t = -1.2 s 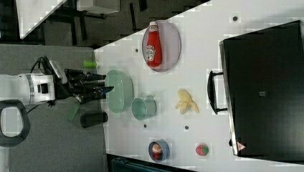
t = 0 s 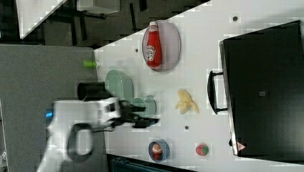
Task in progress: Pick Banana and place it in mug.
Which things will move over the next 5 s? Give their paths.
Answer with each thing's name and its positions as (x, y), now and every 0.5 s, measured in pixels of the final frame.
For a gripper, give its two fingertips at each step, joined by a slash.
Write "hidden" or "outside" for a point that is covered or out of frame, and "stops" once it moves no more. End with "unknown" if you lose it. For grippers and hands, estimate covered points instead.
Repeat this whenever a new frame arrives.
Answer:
yellow peeled banana toy: (187, 102) (187, 102) (187, 102) (184, 101) (176, 100) (148, 101) (130, 104) (118, 109) (107, 114) (123, 111) (138, 109)
robot gripper: (159, 120)/(146, 109) (177, 111)/(168, 107) (190, 102)/(184, 103) (191, 100)/(186, 101) (184, 101)/(181, 102) (157, 103)/(154, 104) (138, 106)/(135, 107) (126, 112)/(124, 112) (114, 118)/(112, 117) (123, 115)/(117, 111) (131, 112)/(121, 104)

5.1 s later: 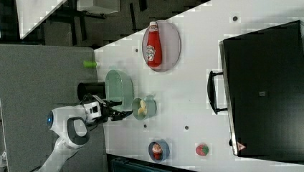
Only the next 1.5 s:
robot gripper: (133, 112)/(122, 103) (126, 116)/(115, 101) (119, 121)/(107, 99) (115, 124)/(103, 97)

